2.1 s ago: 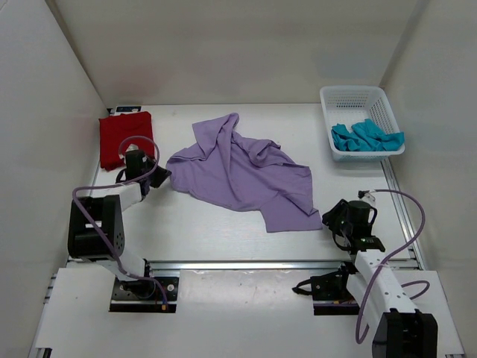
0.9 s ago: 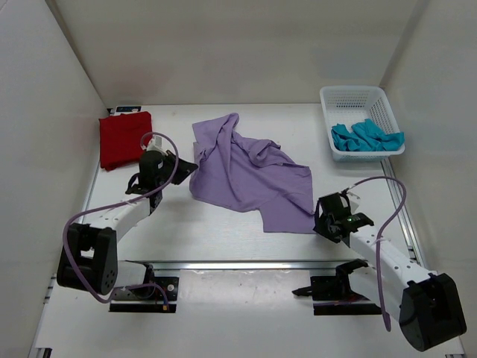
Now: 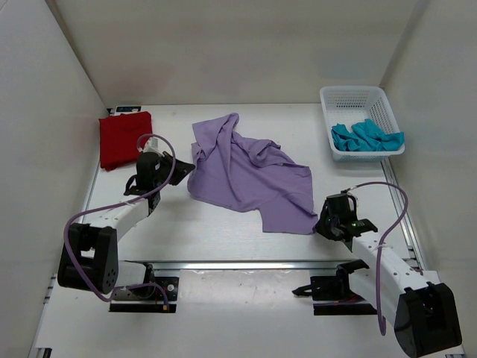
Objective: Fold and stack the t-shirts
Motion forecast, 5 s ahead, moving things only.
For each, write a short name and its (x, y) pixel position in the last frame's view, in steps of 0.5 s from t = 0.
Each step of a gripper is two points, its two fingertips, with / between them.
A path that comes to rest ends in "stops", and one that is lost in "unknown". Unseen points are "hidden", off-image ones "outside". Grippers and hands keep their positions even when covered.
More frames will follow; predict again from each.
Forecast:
purple t-shirt: (249, 175) (250, 156) (254, 150) (253, 126) (245, 104) (236, 119) (237, 157) (237, 163) (237, 157) stops
robot's left gripper: (193, 166)/(193, 166) (196, 129)/(196, 129) (149, 84)/(149, 84) (168, 104)/(168, 104) (117, 32)/(117, 32) (149, 138)/(149, 138) (154, 195)/(154, 195) (152, 182)/(152, 182) (151, 168)/(151, 168) (149, 163)/(149, 163) (145, 169)/(149, 160)
robot's right gripper: (315, 229)/(317, 230) (326, 163)/(328, 164) (340, 68)/(343, 68) (312, 82)/(313, 82) outside (315, 173)/(316, 173) (306, 226)/(308, 226) (321, 190)/(323, 191) (310, 154)/(311, 154) (312, 150)/(314, 151) (307, 143)/(310, 144)

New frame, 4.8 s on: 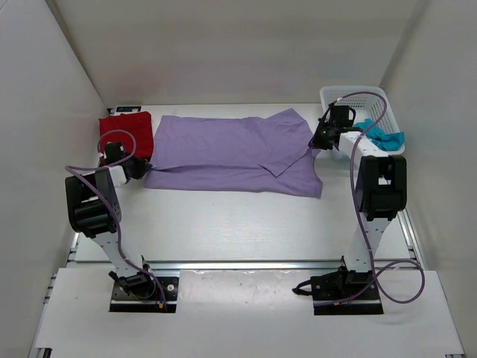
purple t-shirt: (236, 154) (236, 154) (236, 154) (236, 154) (241, 169) (244, 181) (244, 184) stops
robot's left gripper: (149, 165)/(149, 165) (144, 175)/(148, 167) (148, 185)/(152, 178) (151, 181)/(151, 181) (158, 200)/(158, 200) (150, 223)/(154, 219) (172, 199)/(177, 196) (206, 199)/(211, 198) (210, 202)/(214, 201) (210, 202)/(214, 201) (207, 215)/(211, 214)
robot's right gripper: (310, 144)/(312, 144) (311, 151)/(313, 152) (317, 198)/(323, 202) (317, 192)/(318, 193) (330, 209)/(332, 210) (337, 210)/(340, 212) (307, 200)/(308, 200) (288, 202)/(293, 204) (285, 200)/(288, 201) (274, 162)/(279, 164) (273, 214)/(275, 214)

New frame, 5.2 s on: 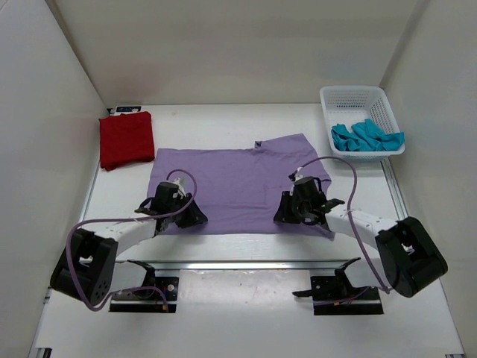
robot's left gripper: (201, 220)/(206, 218) (212, 209)/(217, 207) (218, 216)/(223, 215) (219, 213)/(224, 211) (219, 208)/(224, 207) (217, 206)/(222, 204) (217, 206)/(221, 204) (217, 207)/(221, 205) (214, 200)/(218, 197) (184, 158)/(189, 154) (157, 153)/(162, 149)
robot's right gripper: (275, 217)/(279, 218) (285, 128)/(291, 129) (287, 133)/(298, 133) (291, 135)/(292, 135) (284, 167)/(286, 167) (298, 174)/(302, 174) (289, 189)/(294, 190) (290, 187)/(296, 189) (294, 172)/(296, 173) (304, 124)/(305, 124) (302, 120)/(304, 120)

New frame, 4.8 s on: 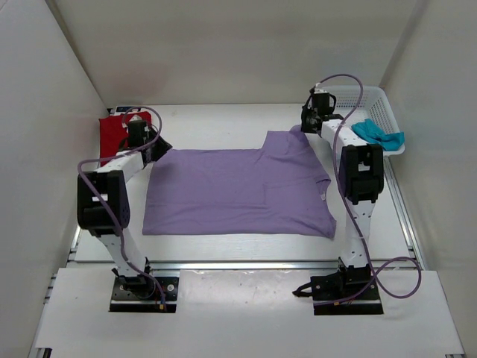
purple t-shirt: (241, 189) (241, 189) (241, 188) (241, 188) (240, 192) (240, 197) (239, 202) stops
robot's left gripper: (166, 151)/(170, 146) (157, 148)/(162, 144) (158, 151)/(162, 148) (162, 152)/(162, 152) (156, 153)/(156, 153) (151, 174)/(151, 174) (148, 166)/(148, 166) (145, 189)/(155, 179) (192, 177)/(200, 173) (161, 184)/(165, 178) (155, 191)/(158, 188)
robot's right gripper: (303, 128)/(304, 128) (299, 129)/(300, 130) (297, 127)/(299, 127) (299, 130)/(301, 131) (308, 159)/(309, 160) (315, 192)/(316, 193) (327, 205)/(329, 206) (322, 211)/(327, 214) (292, 190)/(297, 191) (285, 184)/(290, 185) (282, 189)/(286, 189)

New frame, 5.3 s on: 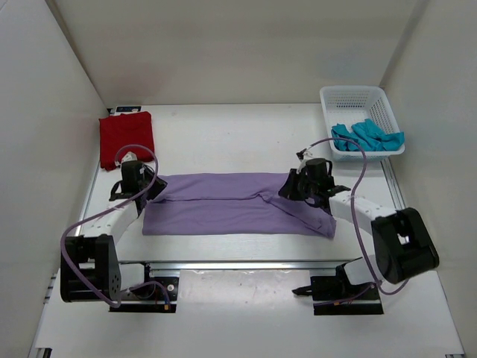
purple t-shirt: (239, 204) (239, 204) (239, 204) (239, 202) (237, 193) (231, 176) (231, 176) (241, 183) (253, 190) (253, 190) (253, 179)
robot's left gripper: (161, 186)/(164, 183) (165, 191)/(167, 190) (164, 189)/(166, 187) (197, 178)/(201, 176) (213, 194)/(218, 193) (209, 203)/(215, 202) (203, 193)/(207, 193) (204, 194)/(208, 193) (203, 218)/(212, 218) (206, 220)/(214, 219) (202, 222)/(213, 221)
robot's right gripper: (279, 193)/(280, 193) (272, 218)/(277, 218) (289, 214)/(290, 215) (296, 208)/(299, 209) (287, 165)/(289, 166) (262, 131)/(269, 132) (233, 208)/(241, 208) (238, 199)/(239, 200) (296, 179)/(308, 185) (296, 155)/(303, 159) (267, 124)/(276, 127)

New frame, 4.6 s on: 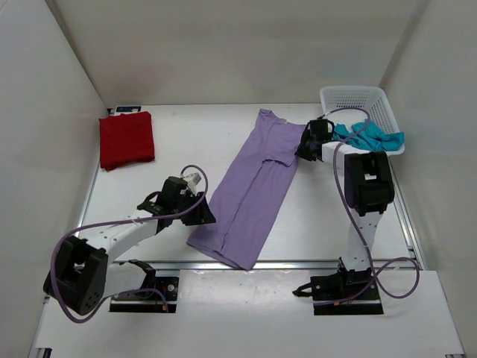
purple t-shirt: (253, 190) (253, 176) (253, 169) (253, 168) (253, 164) (252, 161) (252, 157) (252, 154) (251, 156) (247, 164) (245, 166)
robot's left gripper: (207, 221)/(215, 220) (201, 223)/(212, 222) (213, 228)/(223, 227) (221, 233)/(222, 233) (218, 243)/(218, 243) (221, 201)/(221, 201) (220, 163)/(220, 163) (214, 155)/(216, 154) (232, 190)/(232, 190) (223, 205)/(223, 205) (221, 208)/(222, 207)
robot's right gripper: (296, 153)/(300, 155) (266, 129)/(275, 131) (282, 176)/(294, 176) (283, 230)/(290, 232) (278, 245)/(280, 246) (290, 204)/(291, 204) (283, 157)/(284, 158) (281, 150)/(287, 153) (262, 158)/(263, 158) (252, 176)/(254, 176) (249, 187)/(250, 187)

